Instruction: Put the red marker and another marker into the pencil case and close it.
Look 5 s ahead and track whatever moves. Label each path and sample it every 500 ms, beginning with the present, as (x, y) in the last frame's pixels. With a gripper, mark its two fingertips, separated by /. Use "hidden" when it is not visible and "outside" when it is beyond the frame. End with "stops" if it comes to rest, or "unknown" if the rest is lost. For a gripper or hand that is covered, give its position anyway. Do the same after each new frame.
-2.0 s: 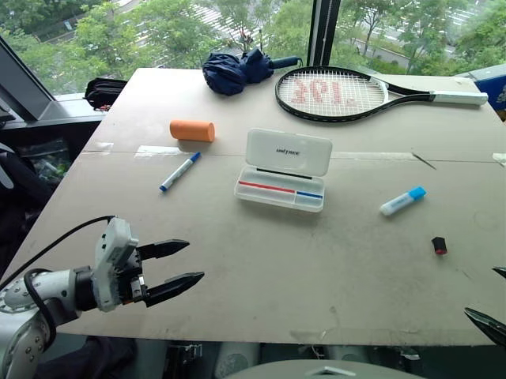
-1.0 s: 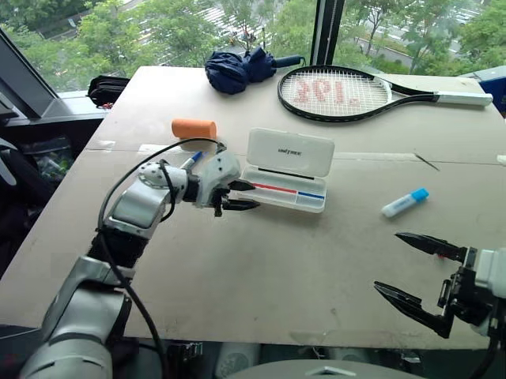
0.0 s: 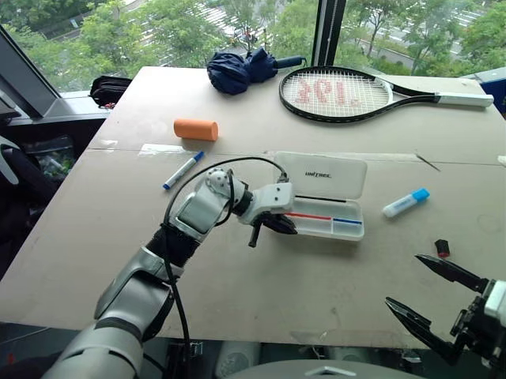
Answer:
white marker with dark blue cap: (183, 171) (180, 171) (179, 172) (184, 170) (253, 182) (326, 197) (320, 211) (315, 204) (315, 204) (312, 204) (305, 203)
light blue highlighter: (406, 202) (404, 201) (403, 202) (407, 204) (407, 204) (403, 201) (403, 201) (403, 201) hidden (395, 193) (375, 187)
small black and red cap-like piece: (443, 248) (440, 246) (440, 246) (444, 249) (444, 249) (440, 246) (440, 246) hidden hidden hidden (431, 240)
left gripper: (295, 226)/(297, 233) (308, 223)/(310, 243) (249, 193)/(253, 210) (187, 171)/(191, 175) (247, 181)/(253, 187) (320, 193)/(323, 201) (317, 197)/(317, 216) (285, 182)/(294, 215) (269, 211)/(273, 257) (264, 216)/(270, 263) (252, 226)/(254, 276)
right gripper: (414, 255)/(385, 298) (448, 263)/(418, 305) (418, 247)/(391, 293) (384, 234)/(361, 282) (405, 243)/(376, 285) (436, 254)/(404, 295) (449, 260)/(411, 298) (432, 198)/(391, 214) (405, 192)/(387, 194) (401, 193)/(387, 196) (385, 187)/(377, 200)

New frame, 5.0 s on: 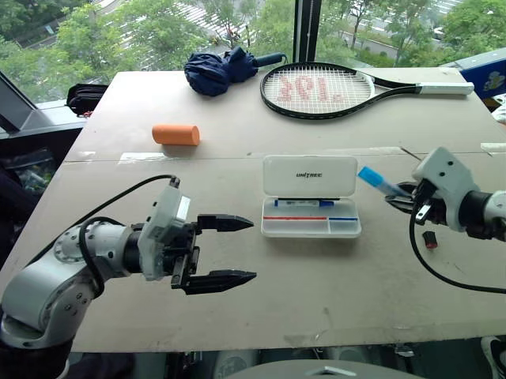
white translucent pencil case: (311, 197) (318, 196) (323, 198) (322, 197) (318, 197) (318, 197) (322, 197) (321, 197) (317, 196) (318, 202) (322, 218)
white marker with dark blue cap: (304, 203) (310, 204) (316, 206) (314, 206) (311, 205) (310, 205) (314, 205) (313, 205) (310, 204) (311, 205) hidden
light blue highlighter: (383, 185) (306, 215) (307, 224) (304, 227) (301, 227) (300, 227) (304, 227) (303, 227) (300, 227) stops
small black and red cap-like piece: (430, 240) (437, 244) (443, 248) (440, 247) (427, 238) (391, 225) (353, 229) stops
left gripper: (255, 224)/(257, 274) (229, 243)/(230, 295) (231, 240)/(233, 293) (247, 237)/(247, 294) (255, 238)/(254, 296) (260, 248)/(262, 317) (259, 255)/(265, 341) (249, 231)/(255, 294) (232, 237)/(235, 284) (215, 249)/(220, 298) (221, 246)/(227, 294)
right gripper: (393, 186)/(385, 198) (316, 203)/(314, 224) (336, 201)/(329, 233) (424, 234)/(406, 240) (421, 232)/(414, 240) (386, 220)/(384, 227) (352, 219)/(349, 228) (375, 180)/(369, 200) (366, 149)/(364, 154) (341, 166)/(340, 171) (342, 215)/(342, 222)

